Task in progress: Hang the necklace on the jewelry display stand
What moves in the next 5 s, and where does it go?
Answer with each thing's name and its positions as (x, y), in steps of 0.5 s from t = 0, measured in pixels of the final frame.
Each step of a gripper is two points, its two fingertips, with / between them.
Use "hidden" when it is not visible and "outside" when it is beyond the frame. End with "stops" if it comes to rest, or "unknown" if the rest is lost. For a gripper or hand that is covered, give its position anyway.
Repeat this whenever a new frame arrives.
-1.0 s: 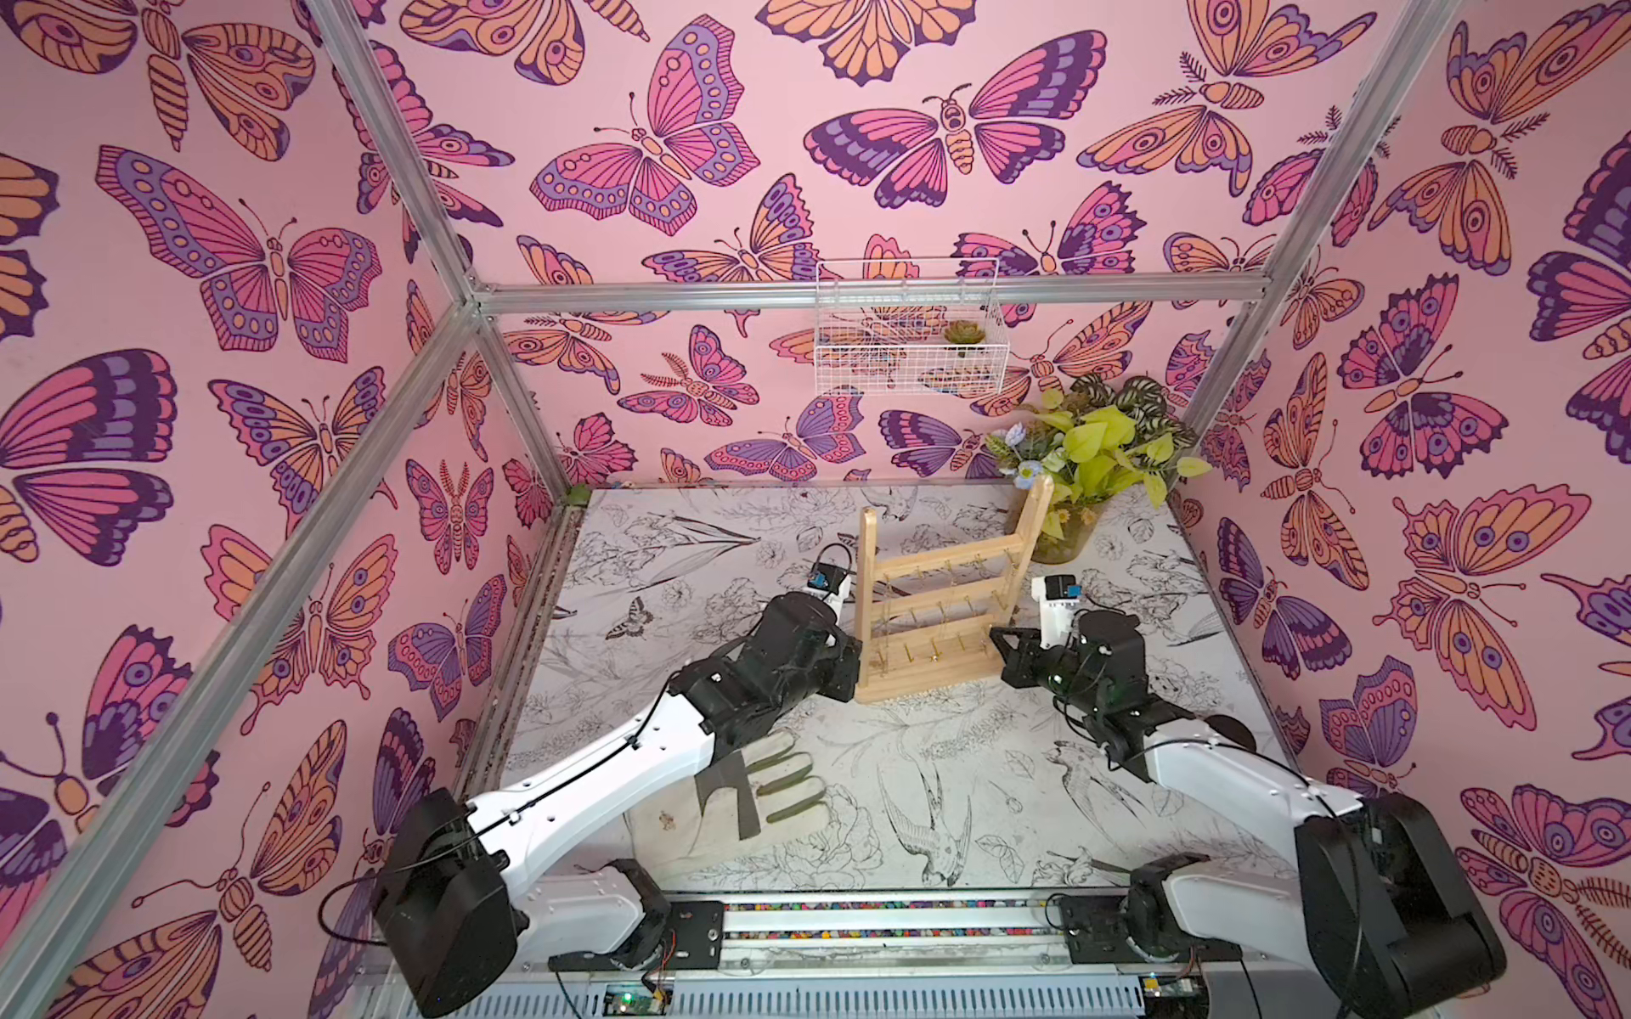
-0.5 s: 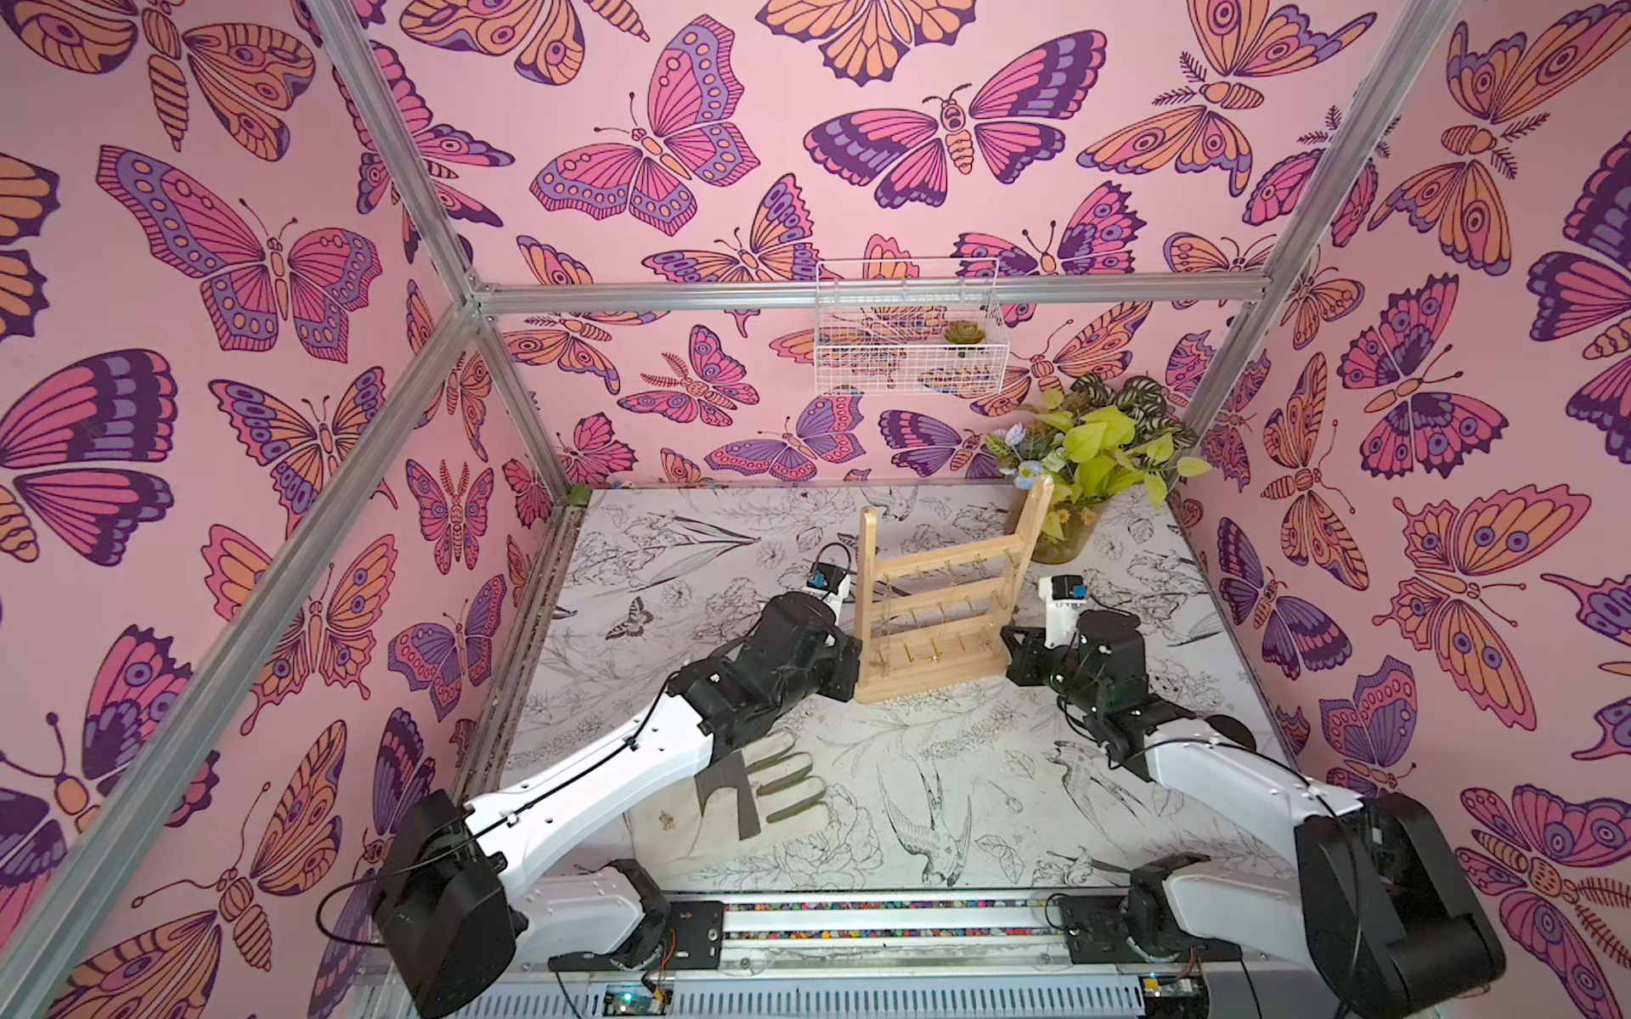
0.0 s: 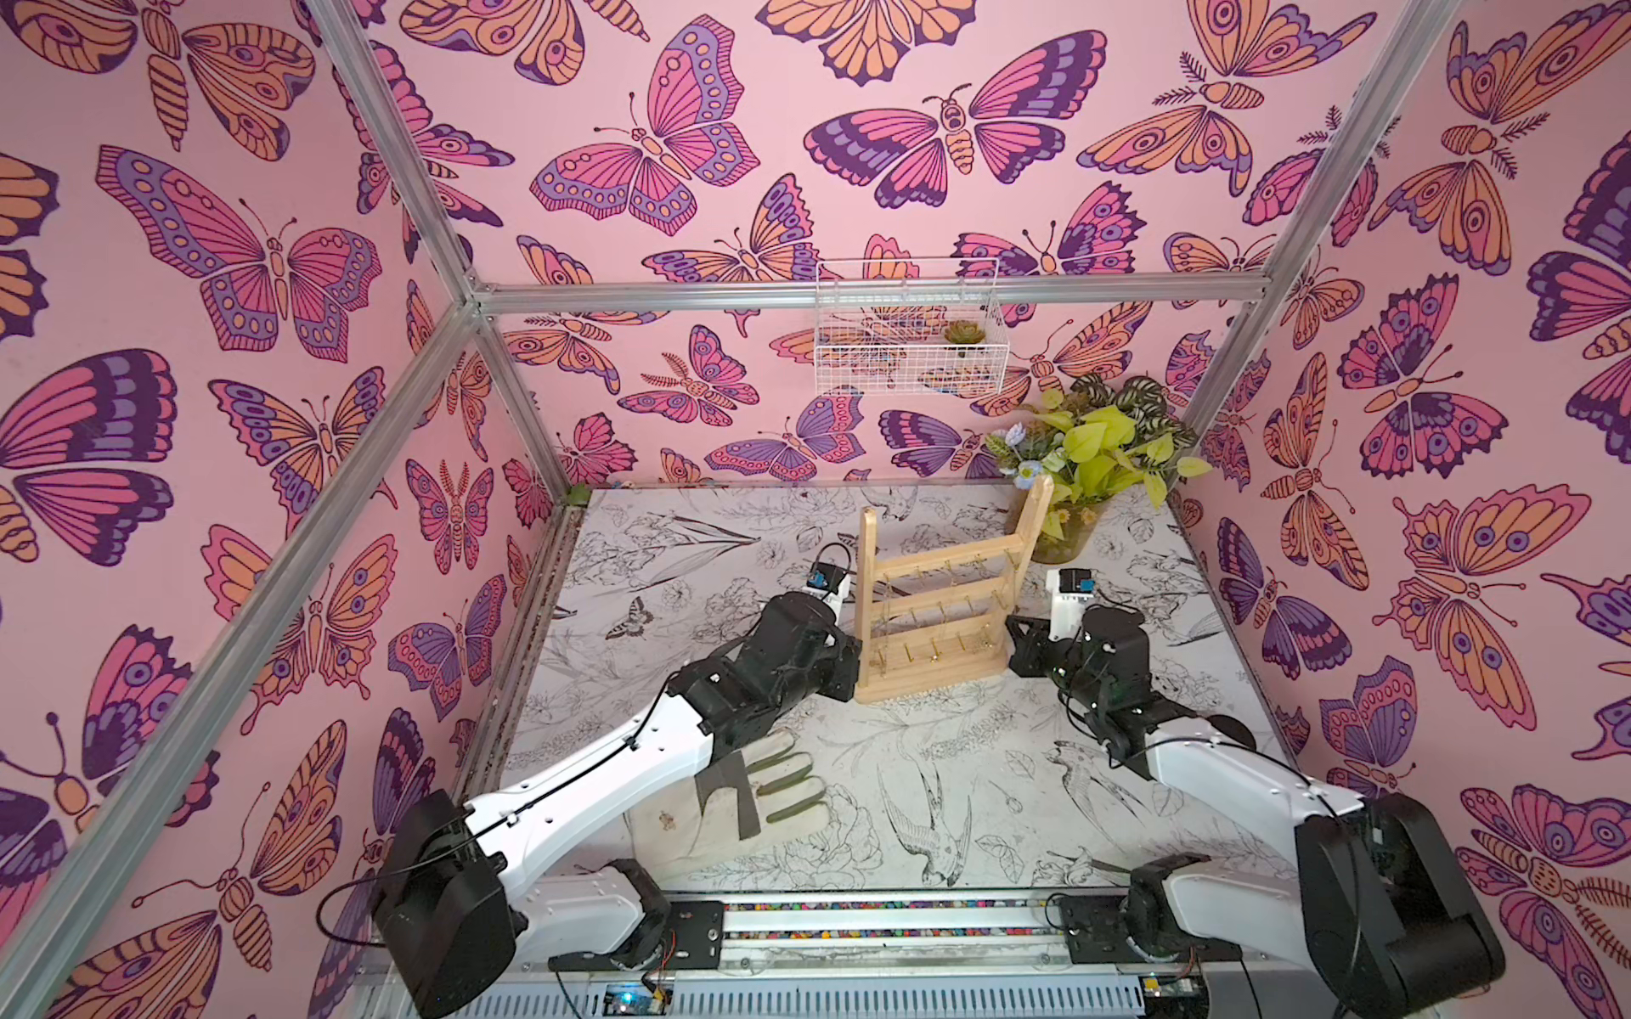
robot's left gripper: (842, 640)/(861, 645) (842, 640)/(861, 645) (842, 640)/(861, 645) (828, 642)/(848, 646) (776, 644)/(797, 644) (708, 639)/(770, 626) (611, 642)/(676, 619) (662, 615)/(726, 602) (680, 624)/(744, 611) (690, 637)/(753, 625) (692, 638)/(754, 626)
robot's right gripper: (1008, 620)/(1008, 620) (1002, 614)/(1003, 614) (1005, 612)/(1015, 612) (1013, 631)/(1035, 632) (1018, 648)/(1048, 653) (1034, 632)/(1097, 645) (1087, 636)/(1153, 653) (1049, 643)/(1098, 652) (975, 674)/(988, 673) (943, 640)/(955, 638) (941, 626)/(947, 625)

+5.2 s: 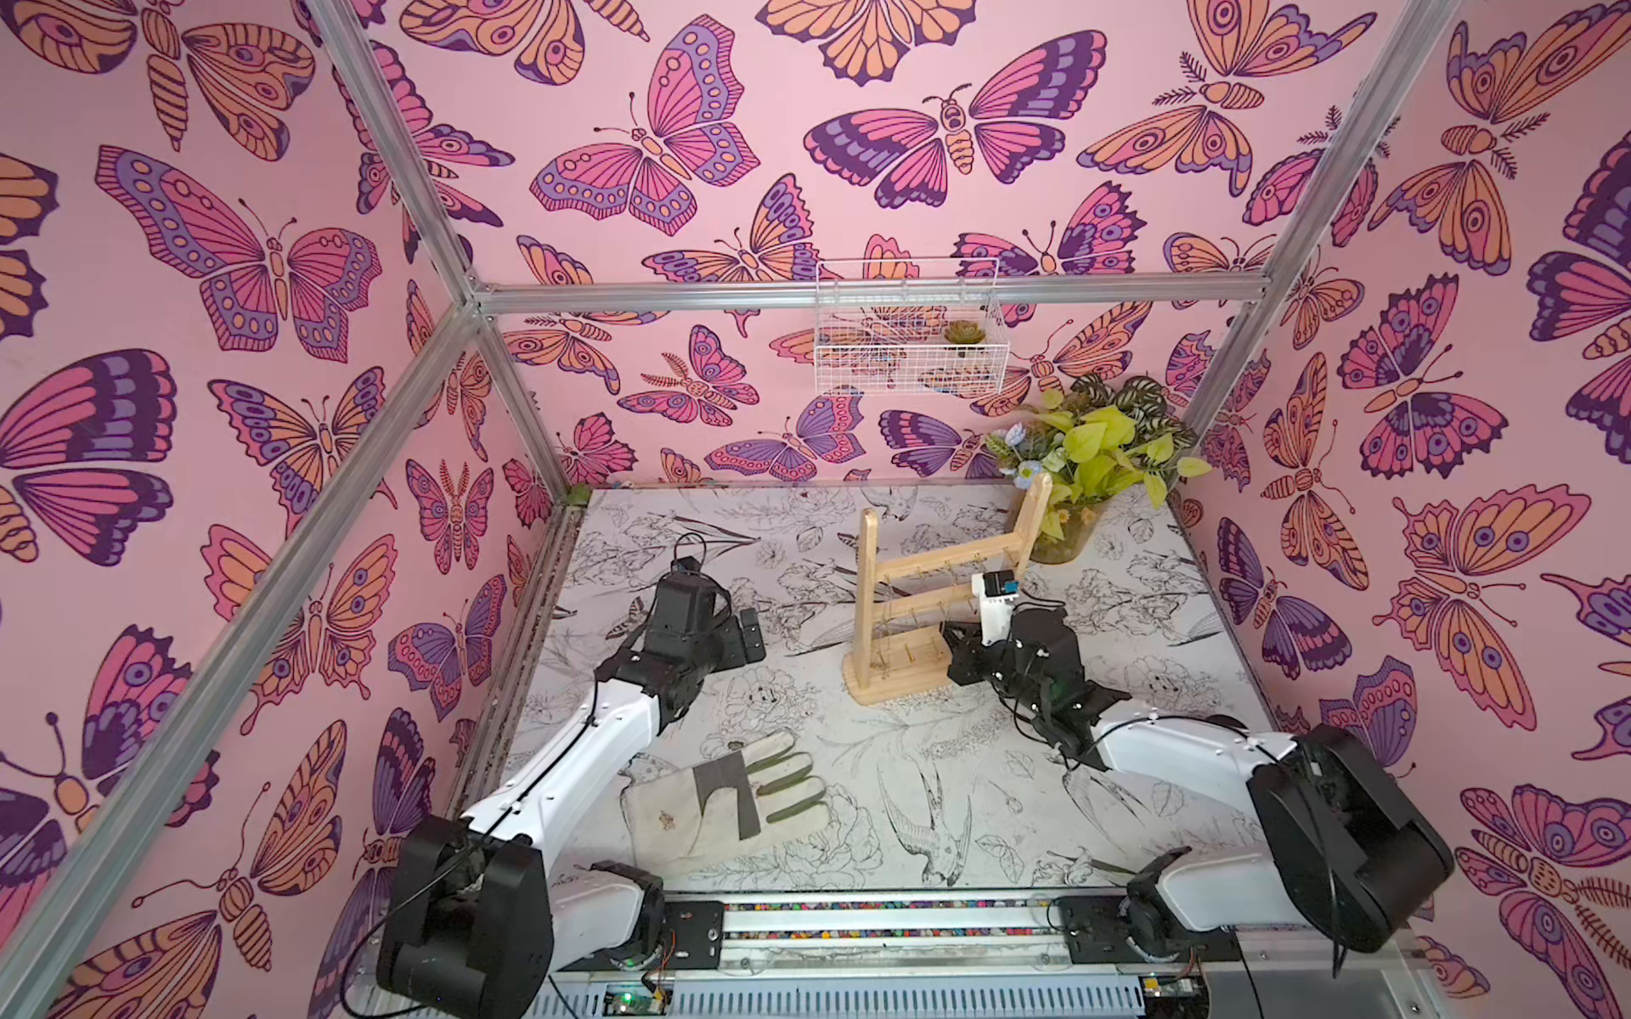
robot's left gripper: (694, 640)/(756, 626) (698, 641)/(759, 628) (699, 642)/(761, 628) (702, 642)/(763, 628) (700, 632)/(761, 618) (612, 633)/(676, 618) (624, 633)/(685, 624) (644, 627)/(704, 627) stops
robot's right gripper: (941, 627)/(941, 627) (944, 621)/(944, 621) (945, 622)/(946, 622) (945, 628)/(956, 626) (978, 654)/(1031, 652) (1100, 627)/(1166, 647) (1073, 616)/(1135, 627) (1070, 610)/(1133, 620) stops

